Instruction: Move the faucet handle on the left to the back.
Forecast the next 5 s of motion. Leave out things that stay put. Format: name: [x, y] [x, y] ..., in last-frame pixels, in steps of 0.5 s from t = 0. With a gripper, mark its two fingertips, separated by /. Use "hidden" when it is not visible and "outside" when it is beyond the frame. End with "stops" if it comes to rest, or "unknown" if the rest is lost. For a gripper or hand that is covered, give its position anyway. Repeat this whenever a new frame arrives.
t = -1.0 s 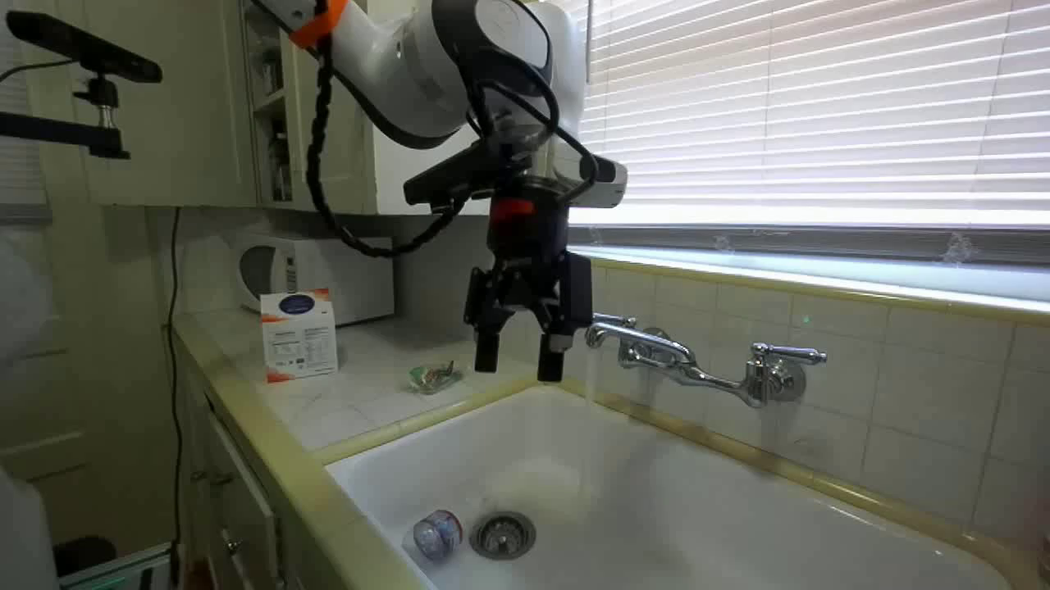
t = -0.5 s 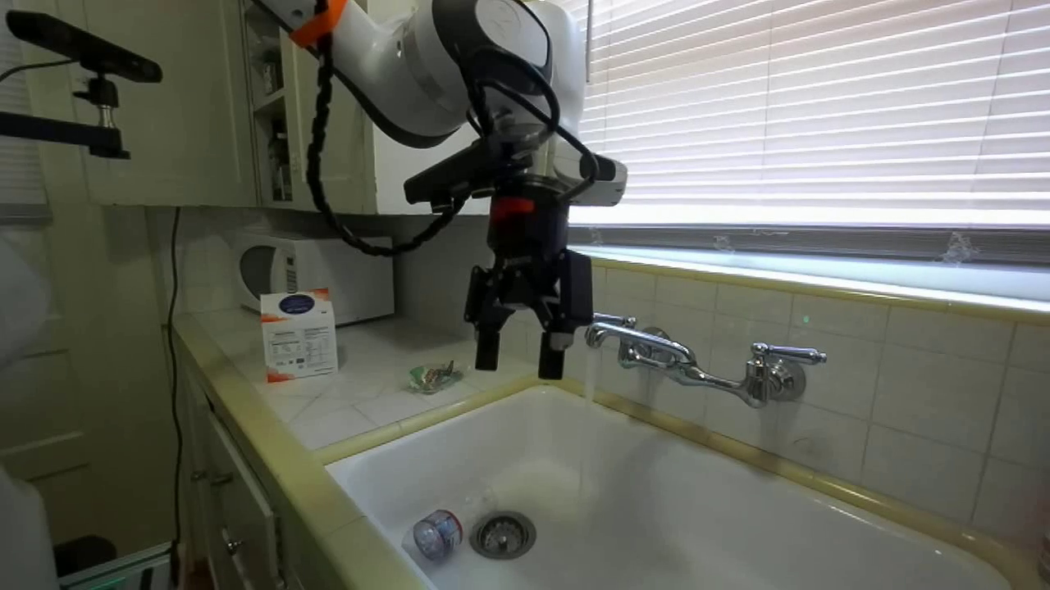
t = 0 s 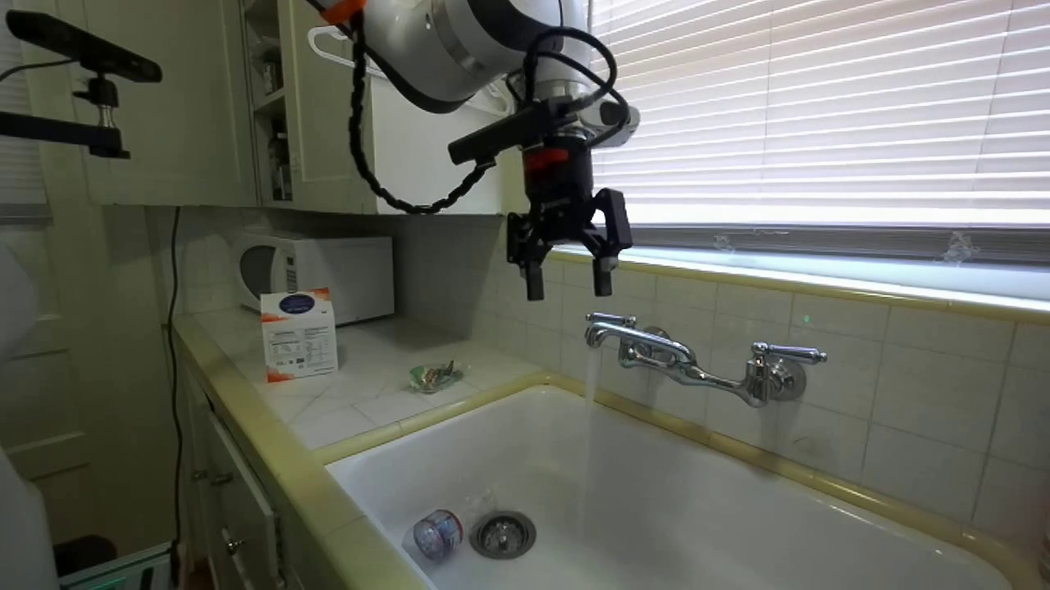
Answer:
gripper: [603, 296]/[540, 301] [624, 287]/[587, 291] [606, 312]/[604, 313] [594, 324]/[593, 324] [599, 326]/[599, 326] [596, 330]/[595, 330] [596, 328]/[596, 328] [599, 326]/[599, 326] [600, 327]/[600, 327] [574, 327]/[573, 327] [543, 280]/[520, 276]

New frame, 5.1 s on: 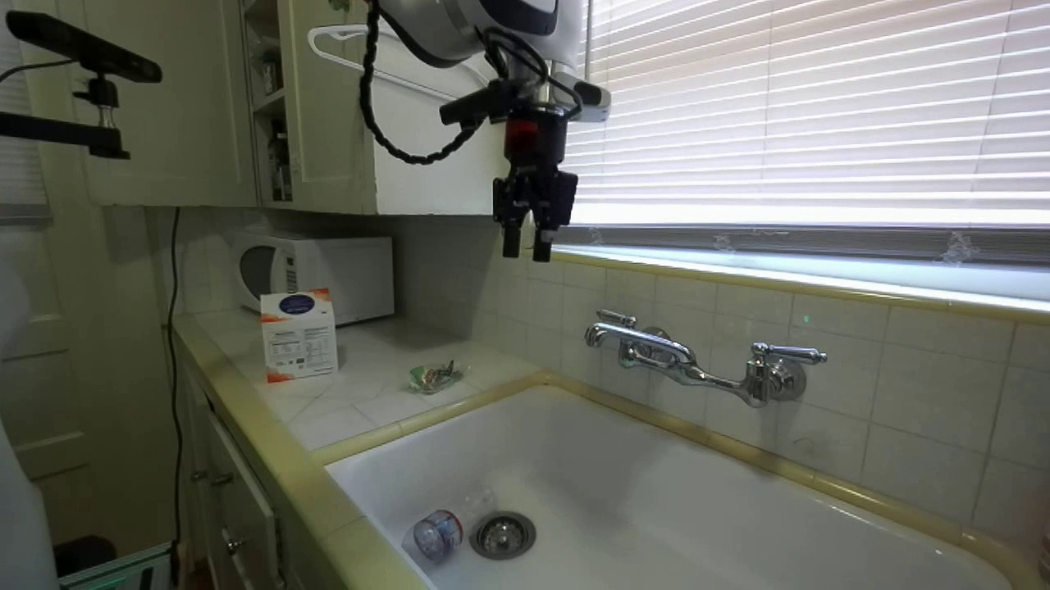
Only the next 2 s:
gripper: [542, 261]/[513, 258] [541, 224]/[509, 225] stops

